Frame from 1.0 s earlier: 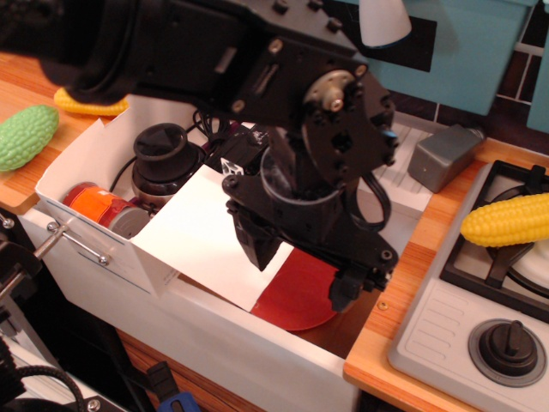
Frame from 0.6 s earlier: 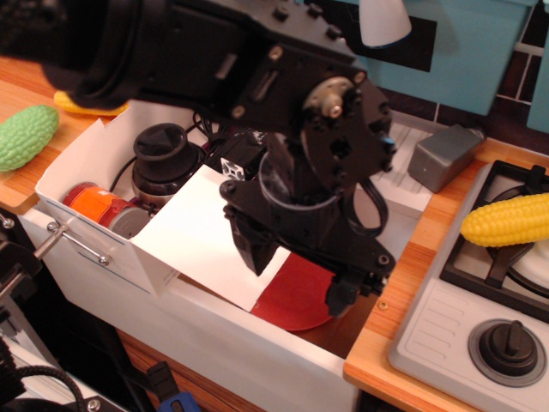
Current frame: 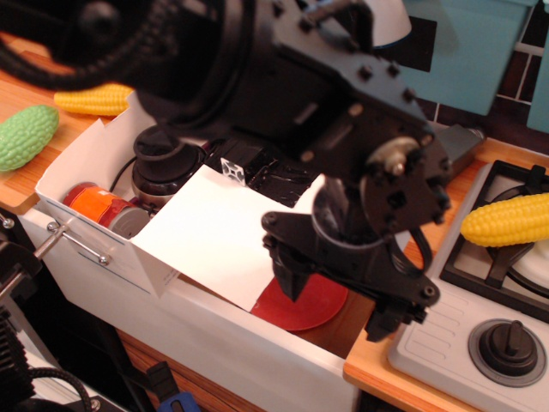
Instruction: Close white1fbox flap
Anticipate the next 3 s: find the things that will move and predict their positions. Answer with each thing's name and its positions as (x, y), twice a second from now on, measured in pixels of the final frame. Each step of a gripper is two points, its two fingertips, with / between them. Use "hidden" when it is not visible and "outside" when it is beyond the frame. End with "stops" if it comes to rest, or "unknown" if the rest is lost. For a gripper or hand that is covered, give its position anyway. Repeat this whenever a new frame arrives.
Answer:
white cardboard box flap: (225, 233) (224, 234) (221, 237) (210, 218) (204, 191) (178, 147) (154, 120)
black robot gripper: (293, 300)/(372, 340) (291, 317)/(363, 355) (276, 319)/(345, 360) (256, 279)/(317, 330) (226, 238)/(281, 296) (144, 167)/(196, 230) (64, 115)/(112, 177)

